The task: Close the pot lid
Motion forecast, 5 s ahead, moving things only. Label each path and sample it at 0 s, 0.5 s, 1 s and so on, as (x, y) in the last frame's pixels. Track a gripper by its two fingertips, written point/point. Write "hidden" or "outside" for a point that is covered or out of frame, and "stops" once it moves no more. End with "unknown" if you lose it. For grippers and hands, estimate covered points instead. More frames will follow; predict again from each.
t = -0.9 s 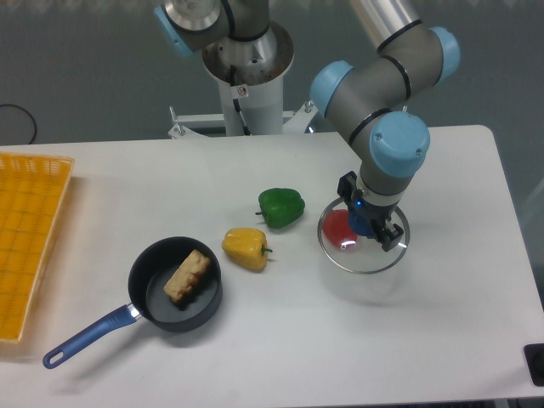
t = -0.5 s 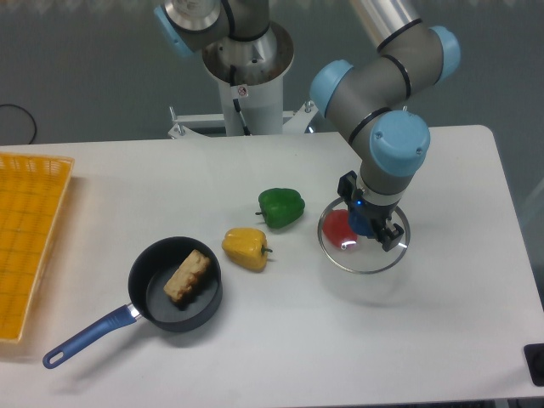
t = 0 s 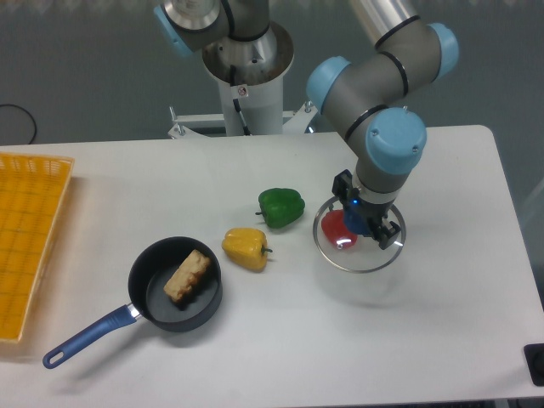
glass lid with blue knob: (359, 233) (329, 241) (294, 247) (255, 251) (222, 253) (198, 259) (187, 266) (177, 275) stops
gripper: (370, 235)/(350, 213) (339, 242)/(317, 220) (305, 247)/(282, 226) (262, 252)/(240, 231) (229, 253)/(206, 232) (202, 259)/(179, 239) (195, 269)/(172, 250) (184, 279)/(161, 259) stops

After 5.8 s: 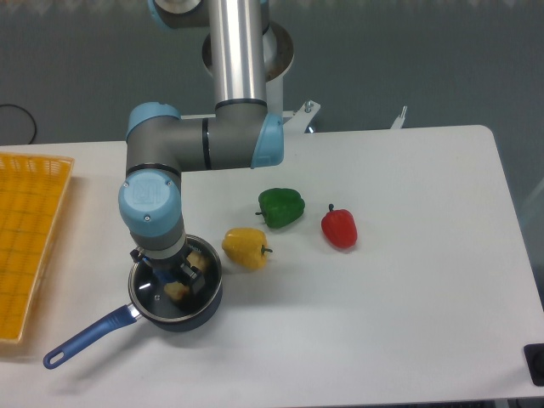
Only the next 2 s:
gripper: (183, 281)/(160, 262) (184, 282)/(161, 263) (186, 288)/(153, 259) (195, 281)/(159, 252) (300, 263)/(264, 233)

